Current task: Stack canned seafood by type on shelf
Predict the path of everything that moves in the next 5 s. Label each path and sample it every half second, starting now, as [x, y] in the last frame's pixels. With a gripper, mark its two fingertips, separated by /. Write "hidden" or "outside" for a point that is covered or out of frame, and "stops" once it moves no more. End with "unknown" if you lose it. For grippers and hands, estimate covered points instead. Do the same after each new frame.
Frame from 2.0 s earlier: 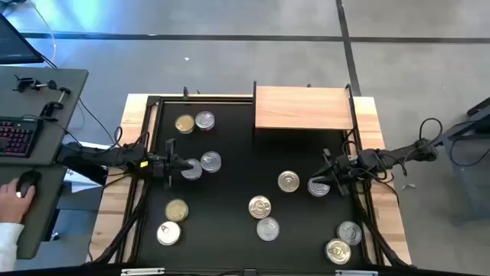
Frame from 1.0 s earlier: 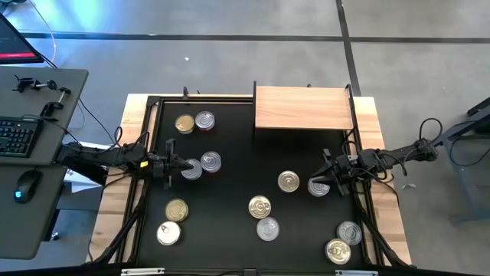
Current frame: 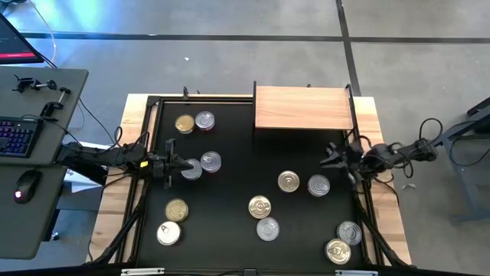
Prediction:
gold-lidded can with blue label: [289, 182] [289, 182] [289, 182] [287, 179] [282, 173] [278, 170] [274, 173] [270, 175] [263, 172] stops
left gripper: [194, 166]/[194, 167] [194, 166]/[194, 167] [194, 166]/[194, 167] [194, 166]/[194, 167] [194, 166]/[194, 167] [194, 166]/[194, 167] [192, 164]/[192, 166] [194, 160]/[194, 163] [209, 158]/[209, 161] [231, 164]/[231, 167] [255, 172]/[255, 175]
right gripper: [319, 162]/[321, 167] [299, 163]/[300, 169] [288, 175]/[290, 186] [283, 183]/[285, 192] [280, 181]/[282, 190] [277, 178]/[278, 187] [275, 176]/[276, 185] [272, 174]/[272, 185] [261, 171]/[262, 181] [268, 175]/[269, 184] [279, 180]/[279, 190]

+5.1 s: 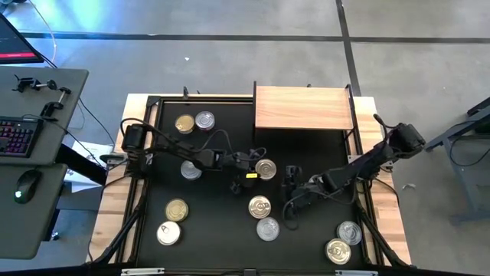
gold-lidded can with blue label: [265, 169] [264, 170] [265, 170] [268, 151] [271, 133] [271, 109] [269, 105] [268, 103] [264, 97] stops
left gripper: [260, 173]/[260, 176] [260, 172]/[260, 175] [263, 169]/[263, 172] [251, 163]/[251, 166] [240, 156]/[240, 159] [240, 156]/[240, 158] [241, 156]/[241, 159] [241, 156]/[241, 159] [241, 157]/[241, 159] [242, 157]/[242, 159] [241, 162]/[241, 165]
right gripper: [281, 181]/[281, 191] [275, 177]/[275, 186] [268, 169]/[269, 182] [270, 150]/[269, 161] [273, 130]/[269, 141] [270, 108]/[268, 118] [269, 101]/[266, 112] [270, 99]/[264, 108] [268, 93]/[262, 103] [270, 90]/[260, 100] [275, 109]/[266, 122]

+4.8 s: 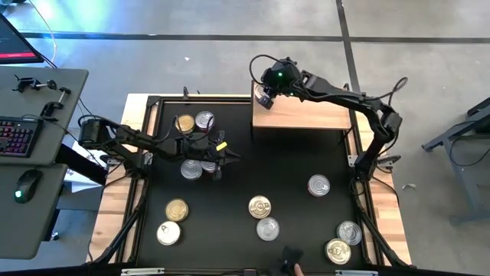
silver-lidded can with red label: [318, 186] [318, 186] [318, 186] [314, 185] [293, 182] [289, 180] [282, 178] [272, 178] [269, 178] stops
left gripper: [242, 157]/[242, 159] [240, 170]/[240, 172] [239, 186]/[239, 189] [232, 198]/[232, 202] [234, 194]/[234, 199] [245, 191]/[245, 195] [255, 188]/[254, 191] [263, 183]/[263, 186] stops
right gripper: [271, 88]/[259, 100] [281, 141]/[277, 154] [302, 181]/[299, 202] [290, 182]/[289, 202] [289, 184]/[291, 196] [287, 185]/[290, 195] [282, 184]/[284, 193] [271, 179]/[272, 189] stops

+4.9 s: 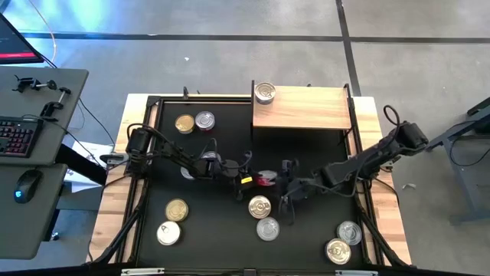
silver-lidded can with red label: [266, 179] [266, 179] [266, 179] [273, 164] [286, 128] [293, 106] [295, 100] [296, 96] stops
left gripper: [263, 181]/[262, 184] [263, 180]/[262, 183] [263, 181]/[262, 184] [256, 182]/[256, 185] [248, 185]/[247, 188] [248, 187]/[247, 190] [248, 184]/[247, 187] [248, 183]/[247, 186] [248, 184]/[247, 188] [246, 190]/[245, 197] [248, 201]/[246, 211]
right gripper: [271, 179]/[273, 189] [269, 176]/[270, 187] [267, 176]/[269, 187] [273, 163]/[274, 172] [287, 127]/[284, 136] [294, 102]/[289, 112] [298, 96]/[291, 106] [299, 91]/[292, 102] [301, 90]/[290, 102] [284, 134]/[279, 148] [280, 196]/[281, 205]

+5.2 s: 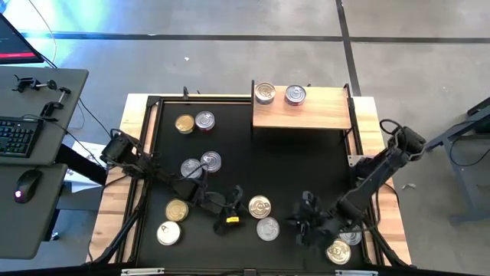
gold-lidded can: [260, 207] [261, 206] [259, 198] [259, 189] stops
silver pull-tab can: [349, 233] [349, 233] [349, 233] [349, 233] [346, 231] [312, 208] [296, 196] [297, 196] [295, 195] [292, 191] [290, 187]
left gripper: [250, 207]/[247, 215] [256, 206]/[253, 214] [256, 199]/[253, 207] [256, 192]/[252, 201] [254, 192]/[251, 201] [254, 192]/[251, 200] [264, 199]/[263, 205] [290, 196]/[289, 202] [290, 195]/[289, 200] stops
right gripper: [286, 217]/[287, 222] [283, 220]/[285, 224] [279, 209]/[281, 214] [300, 218]/[302, 225] [328, 222]/[325, 235] [307, 206]/[304, 224] [299, 205]/[296, 215] [310, 219]/[310, 225] [303, 214]/[303, 220] [301, 212]/[300, 220] [300, 209]/[298, 220]

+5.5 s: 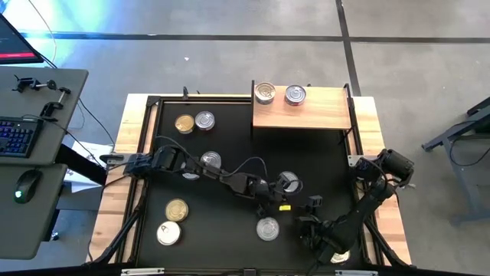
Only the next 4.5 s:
silver pull-tab can: [288, 182] [288, 182] [290, 181] [289, 187] [289, 192] [290, 199] [288, 192] [303, 133] [311, 119] [318, 105]
left gripper: [289, 191]/[287, 196] [289, 189]/[287, 195] [289, 185]/[287, 191] [289, 186]/[287, 192] [286, 186]/[284, 191] [277, 181]/[275, 186] [256, 188]/[254, 192] [229, 189]/[228, 192] [227, 191]/[227, 195] [226, 194]/[225, 197]
right gripper: [298, 207]/[295, 219] [297, 207]/[294, 219] [293, 204]/[290, 217] [291, 196]/[288, 210] [289, 194]/[287, 206] [292, 199]/[289, 209] [292, 195]/[288, 205] [306, 136]/[301, 144] [314, 119]/[308, 128] [322, 102]/[315, 112]

